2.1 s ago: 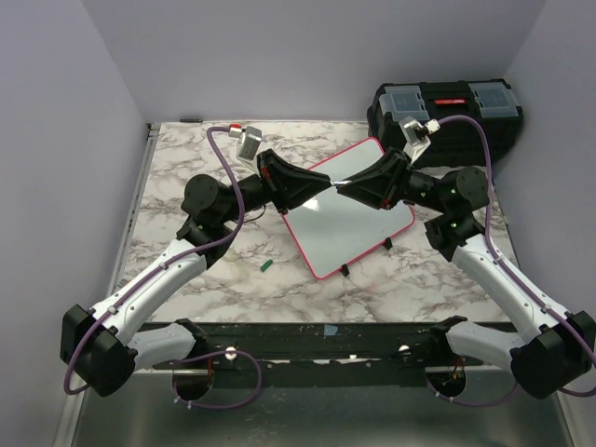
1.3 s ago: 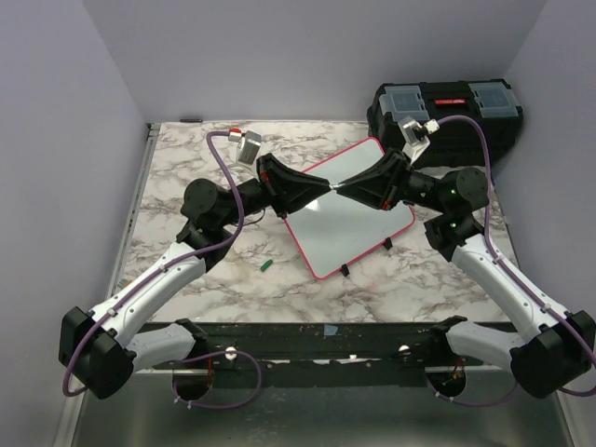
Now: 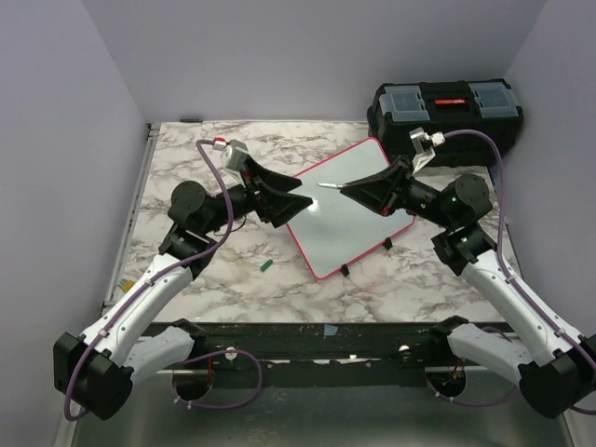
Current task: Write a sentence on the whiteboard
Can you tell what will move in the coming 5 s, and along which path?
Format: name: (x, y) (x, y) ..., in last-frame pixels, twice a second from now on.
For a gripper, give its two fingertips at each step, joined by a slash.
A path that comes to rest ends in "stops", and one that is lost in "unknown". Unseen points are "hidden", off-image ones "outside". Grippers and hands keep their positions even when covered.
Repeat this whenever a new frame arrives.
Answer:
white marker pen: (340, 187) (353, 194) (349, 201) (345, 209) (338, 215) (311, 214) (304, 209) (299, 206) (298, 212) stops
robot's left gripper: (302, 182)/(312, 197) (274, 189)/(288, 198) (268, 193)/(284, 197) (281, 195)/(290, 196) (288, 194)/(289, 195) stops
robot's right gripper: (343, 187)/(343, 186) (354, 193)/(355, 193) (363, 203)/(364, 203) (356, 209)/(358, 209) (336, 214)/(338, 213) (308, 213)/(310, 212) (301, 207)/(303, 205) (297, 205)/(299, 203) (294, 211)/(297, 210) (297, 216)/(299, 215) (298, 210)/(300, 209)

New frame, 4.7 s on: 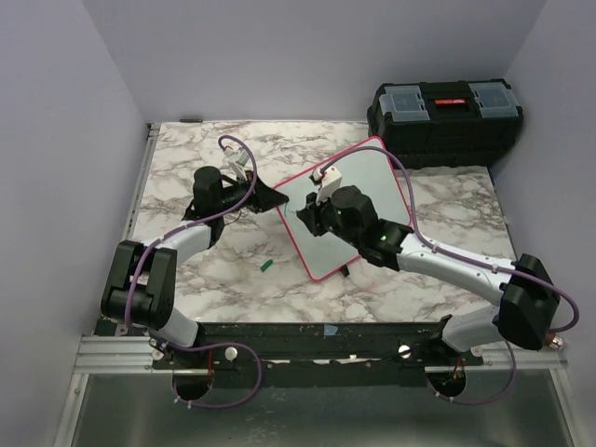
white marker pen: (302, 213) (299, 210) (299, 208) (303, 210) (304, 208) (304, 202) (304, 206) (304, 211) (306, 205) stops
robot's right gripper: (299, 212)/(301, 211) (297, 208)/(299, 207) (295, 205)/(297, 204) (301, 211)/(303, 210) (302, 206)/(305, 205) (301, 200)/(304, 199) (300, 204)/(303, 203) (301, 212)/(303, 212) (303, 203)/(306, 202) stops

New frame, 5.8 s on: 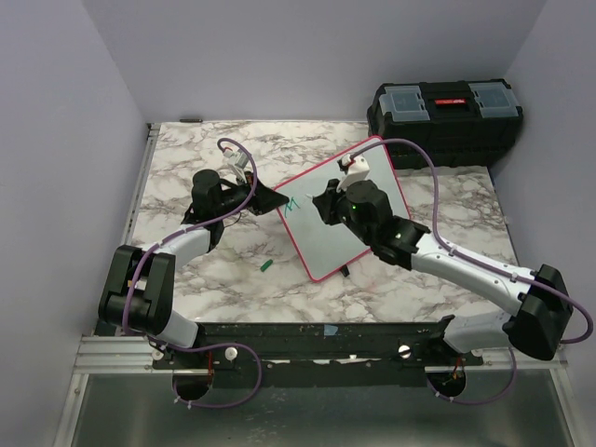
white marker pen: (319, 200) (316, 203) (311, 208) (310, 210) (312, 206) (312, 202) (314, 200) (314, 201) (317, 206) (318, 201) (321, 192)
robot's right gripper: (316, 198)/(318, 197) (311, 197)/(313, 197) (307, 203)/(309, 203) (309, 211)/(311, 210) (311, 203)/(314, 202) (309, 200)/(311, 199) (312, 198)/(314, 197) (311, 198)/(313, 197) (317, 206)/(319, 205) (318, 201)/(321, 200) (316, 189)/(318, 188)

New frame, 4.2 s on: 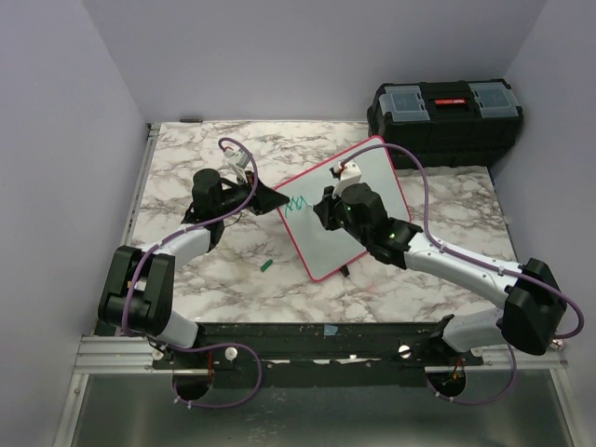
white marker pen: (319, 208) (318, 197) (322, 189) (333, 196) (329, 196) (327, 198) (328, 194) (332, 189) (338, 185) (343, 181) (350, 179)
robot's right gripper: (317, 205)/(319, 205) (316, 195)/(318, 194) (320, 186)/(323, 185) (332, 192)/(334, 192) (326, 191)/(329, 191) (323, 197)/(326, 196) (328, 192)/(330, 192) (324, 191)/(326, 190) (325, 200)/(327, 200) (337, 192)/(340, 191) (360, 172)/(363, 172)

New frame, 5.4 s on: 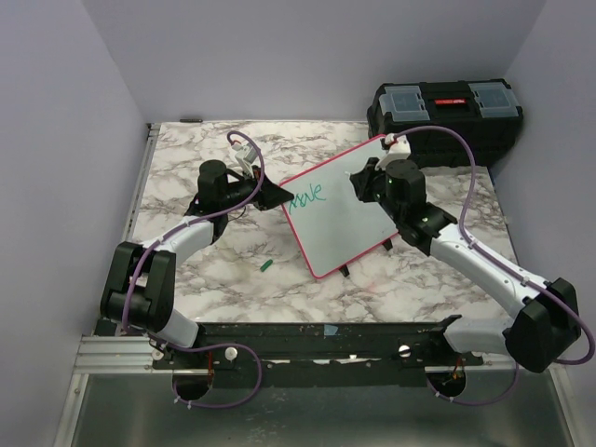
white marker pen: (356, 178) (348, 181) (346, 184) (350, 191) (349, 181) (353, 184) (355, 182) (359, 174) stops
robot's right gripper: (354, 176)/(356, 176) (345, 180)/(347, 180) (344, 182)/(347, 182) (348, 189)/(351, 189) (348, 177)/(350, 177) (353, 187)/(355, 187) (353, 178)/(356, 178) (355, 172)/(358, 172) (361, 171)/(364, 171) (357, 175)/(360, 175) (356, 174)/(359, 174)

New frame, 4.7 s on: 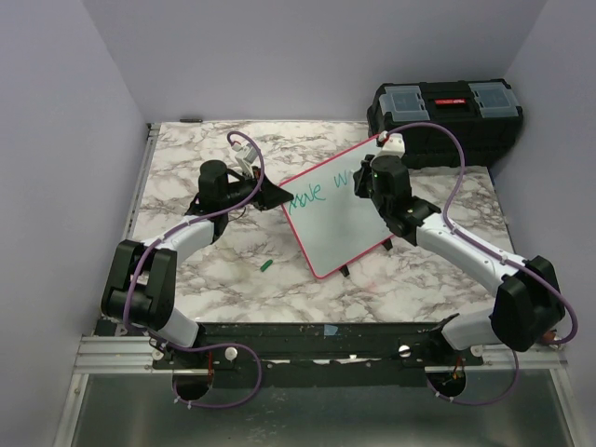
white marker pen: (359, 176) (359, 177) (360, 188) (360, 175) (355, 170) (355, 170) (363, 167) (370, 168) stops
robot's right gripper: (357, 174)/(359, 174) (356, 175)/(358, 175) (359, 185)/(361, 186) (359, 173)/(361, 173) (351, 168)/(354, 169) (355, 168)/(357, 168) (363, 163)/(365, 163) (369, 166)/(371, 166) stops

